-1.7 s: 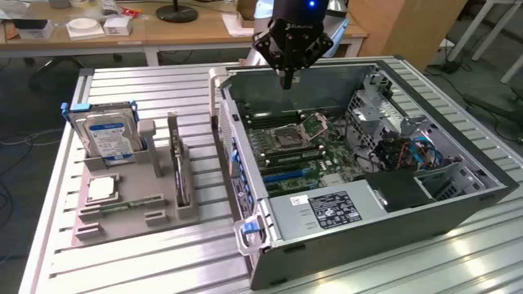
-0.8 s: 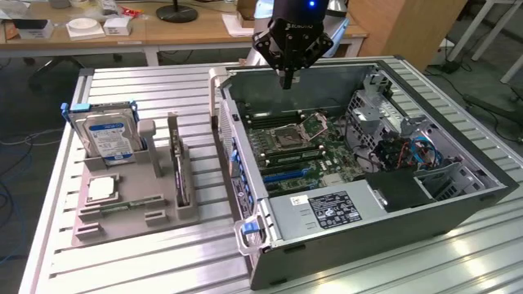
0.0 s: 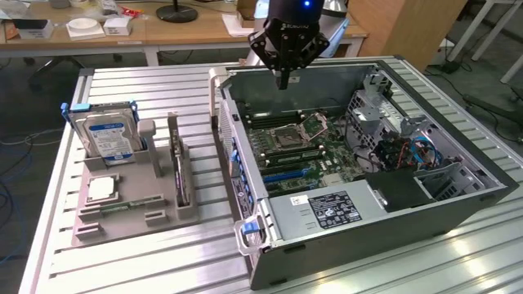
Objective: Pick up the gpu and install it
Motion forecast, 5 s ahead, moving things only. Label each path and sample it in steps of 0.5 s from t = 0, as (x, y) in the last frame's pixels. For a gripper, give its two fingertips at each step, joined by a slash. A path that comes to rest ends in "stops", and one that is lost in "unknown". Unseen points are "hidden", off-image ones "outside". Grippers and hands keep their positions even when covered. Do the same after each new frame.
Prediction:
gripper: (280, 88)/(280, 88) (276, 88)/(276, 88) (273, 88)/(272, 88) (269, 89)/(269, 89) (266, 89)/(266, 89) (263, 89)/(263, 89) (260, 90)/(260, 90) (257, 90)/(257, 90) (254, 90)/(254, 90) (250, 90)/(250, 90) (245, 91)/(245, 91)

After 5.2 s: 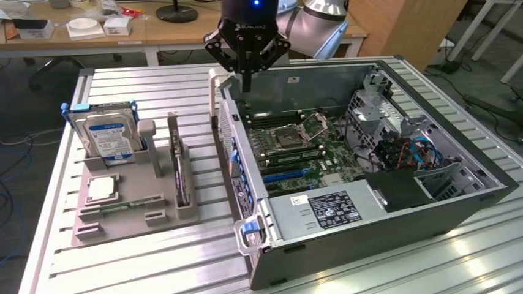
gripper: (243, 91)/(243, 91) (239, 91)/(238, 91) (233, 92)/(233, 92) (229, 92)/(228, 92) (223, 93)/(223, 93) (219, 93)/(219, 93) (214, 94)/(214, 94) (209, 94)/(209, 94) (204, 95)/(204, 95) (199, 95)/(199, 95) (194, 96)/(194, 96)

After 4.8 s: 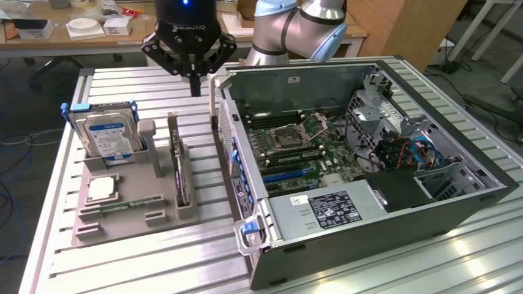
gripper: (196, 95)/(196, 95) (191, 96)/(191, 96) (185, 96)/(185, 96) (180, 97)/(179, 97) (174, 97)/(174, 97) (168, 98)/(168, 98) (163, 99)/(162, 99) stops

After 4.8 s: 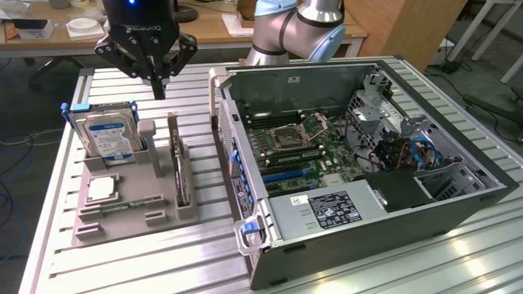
gripper: (161, 99)/(161, 99) (167, 98)/(155, 99) (174, 97)/(147, 99) (178, 96)/(142, 98) (178, 96)/(142, 98) (178, 98)/(142, 101) (179, 102)/(143, 105) (178, 105)/(143, 109) (179, 108)/(143, 111) stops

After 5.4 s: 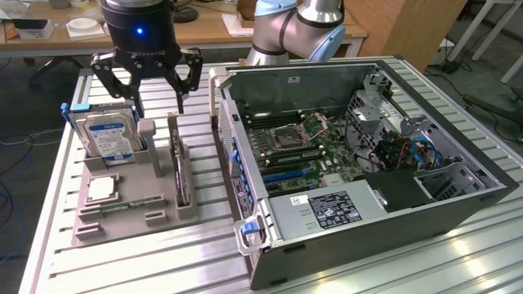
gripper: (180, 113)/(145, 117) (180, 114)/(145, 117) (180, 116)/(146, 120) (181, 120)/(147, 124) (181, 124)/(148, 128) (182, 127)/(149, 132) (183, 131)/(150, 135) (183, 135)/(151, 139) (184, 138)/(152, 142) stops

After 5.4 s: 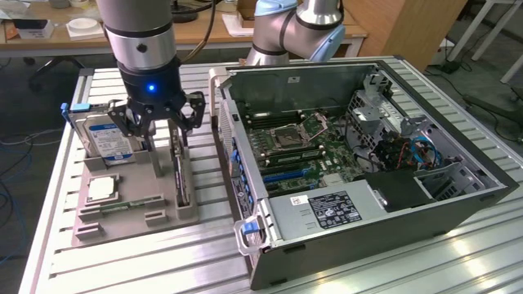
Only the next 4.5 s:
gripper: (184, 144)/(153, 149) (185, 148)/(154, 152) (186, 152)/(155, 157) (186, 155)/(156, 160) (187, 159)/(157, 163) (187, 162)/(157, 167) (188, 165)/(158, 170) (188, 168)/(159, 173) (189, 171)/(160, 175) (190, 172)/(162, 177)

